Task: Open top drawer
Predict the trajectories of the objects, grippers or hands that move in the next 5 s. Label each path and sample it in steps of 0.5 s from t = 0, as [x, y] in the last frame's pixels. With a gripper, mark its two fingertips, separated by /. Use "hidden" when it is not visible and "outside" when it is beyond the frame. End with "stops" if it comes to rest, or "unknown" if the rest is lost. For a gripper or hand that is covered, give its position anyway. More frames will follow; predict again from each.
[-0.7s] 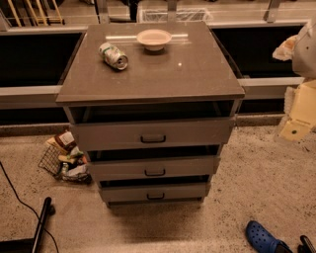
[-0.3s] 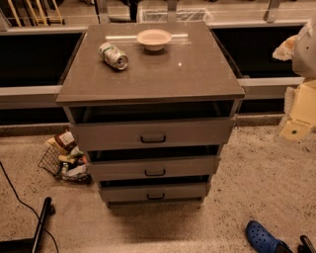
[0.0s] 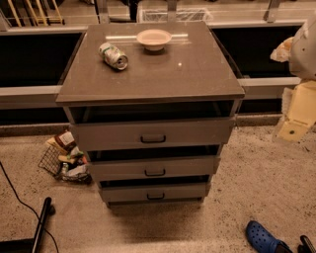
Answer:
gray top drawer with black handle: [153, 128] [153, 128] [153, 128] [153, 128] [153, 128] [153, 128] [153, 128] [153, 128] [153, 128] [153, 129] [153, 136]
robot gripper with yellow fingers: [272, 57]/[280, 141] [250, 84]/[263, 158] [238, 98]/[251, 165] [230, 105]/[242, 169] [218, 111]/[230, 169] [207, 110]/[217, 166] [201, 110]/[209, 163] [198, 111]/[203, 161] [195, 112]/[197, 158] [192, 117]/[193, 150] [194, 130]/[194, 149]

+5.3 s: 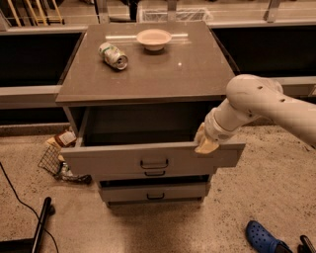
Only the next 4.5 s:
gray top drawer with black handle: [154, 141] [154, 142] [154, 143] [154, 144] [154, 144] [154, 144] [154, 145] [154, 150] [155, 155] [154, 153]
robot gripper with yellow fingers: [196, 141]/[197, 151] [195, 143]/[196, 153] [195, 144]/[196, 154] [192, 141]/[196, 159] [186, 131]/[197, 172] [181, 135]/[198, 181] [181, 145]/[192, 178] [183, 156]/[190, 173] [186, 165]/[193, 178] [188, 157]/[196, 178]

